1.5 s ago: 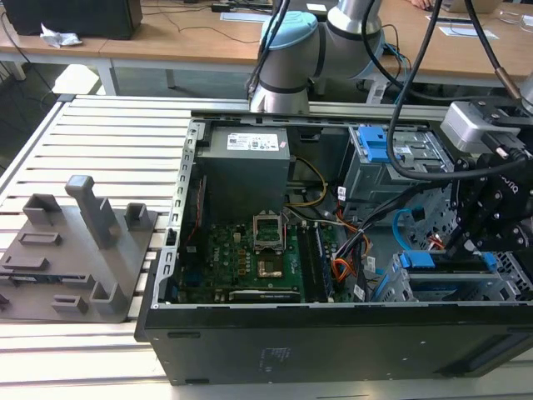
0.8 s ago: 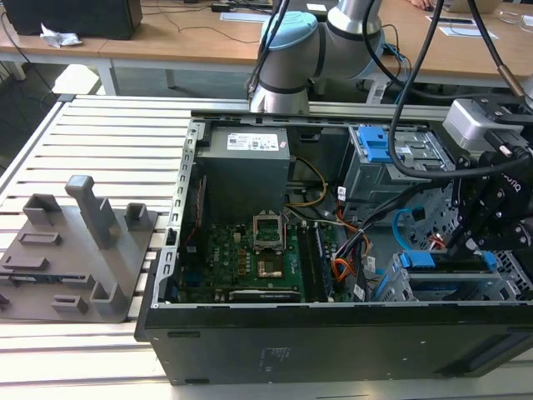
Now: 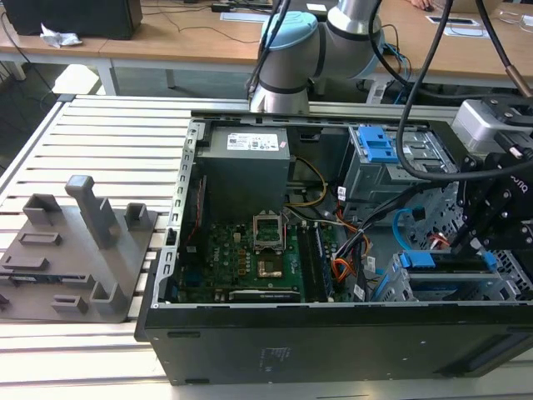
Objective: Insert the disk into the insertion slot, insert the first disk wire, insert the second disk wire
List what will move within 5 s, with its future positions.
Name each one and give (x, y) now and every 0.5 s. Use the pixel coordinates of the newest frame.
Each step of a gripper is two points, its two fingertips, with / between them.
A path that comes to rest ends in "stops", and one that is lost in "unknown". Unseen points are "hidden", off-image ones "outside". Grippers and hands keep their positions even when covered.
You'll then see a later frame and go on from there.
gripper: (452, 240)/(455, 245) (456, 241)/(459, 246) (457, 242)/(460, 247) (456, 243)/(459, 248) (456, 246)/(459, 251) (455, 243)/(460, 254) (460, 233)/(468, 248) (467, 223)/(476, 238) (477, 221)/(478, 222) (480, 217)/(481, 218) (481, 217)/(481, 218)

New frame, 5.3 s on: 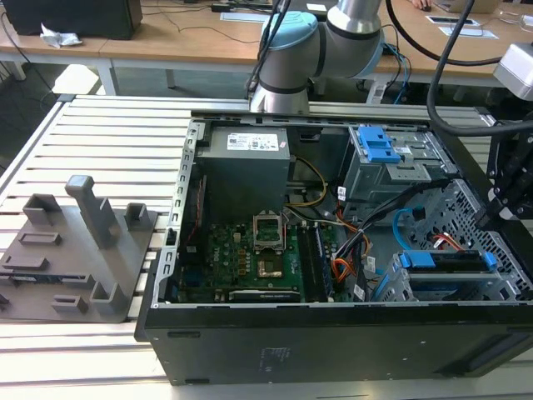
gripper: (481, 217)/(481, 218) (480, 217)/(481, 217) (460, 217)/(460, 218) (451, 217)/(451, 218) (447, 213)/(447, 213) (442, 207)/(442, 207) (437, 204)/(437, 205) (437, 204)/(437, 205) (434, 199)/(434, 199) (434, 199)/(434, 199) (429, 192)/(439, 205)

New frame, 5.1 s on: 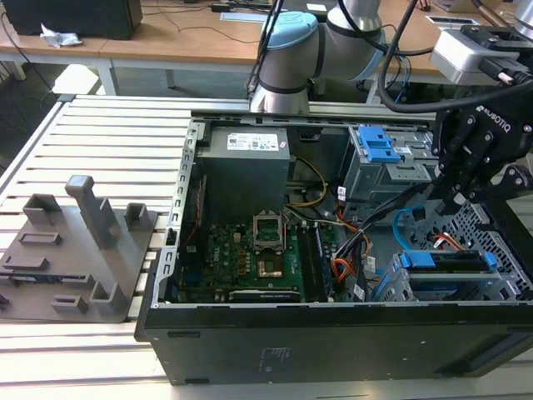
gripper: (429, 192)/(439, 205) (429, 192)/(439, 205) (429, 193)/(440, 206) (426, 188)/(437, 201) (425, 186)/(436, 199) (423, 190)/(433, 202) (421, 193)/(431, 206) (416, 197)/(427, 209) (407, 198)/(417, 210) (405, 203)/(415, 215) (405, 204)/(415, 214)

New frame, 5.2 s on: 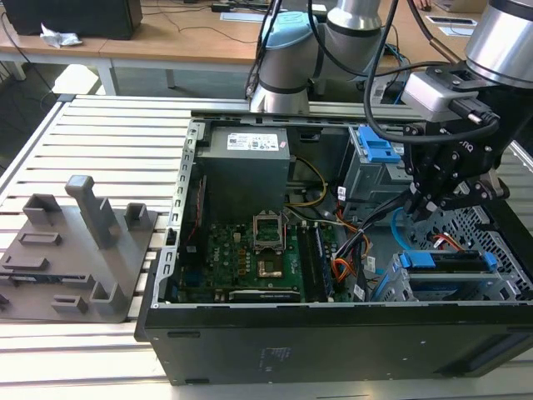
blue SATA cable: (403, 226) (403, 226) (404, 228) (408, 235) (411, 241) (411, 240) (412, 240) (413, 239) (415, 238) (417, 237) (419, 236)
gripper: (408, 207)/(412, 211) (408, 207)/(412, 211) (411, 214)/(415, 218) (421, 235)/(424, 239) (425, 245)/(429, 249) (425, 245)/(429, 249) (425, 244)/(429, 249) (424, 244)/(427, 248) stops

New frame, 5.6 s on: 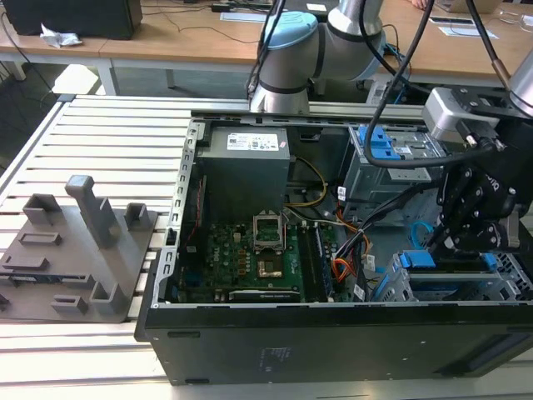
gripper: (429, 241)/(431, 246) (436, 237)/(438, 241) (438, 237)/(440, 242) (440, 238)/(442, 243) (441, 239)/(443, 244) (441, 242)/(443, 246) (441, 244)/(443, 248) (443, 242)/(444, 246) (443, 243)/(445, 248) stops

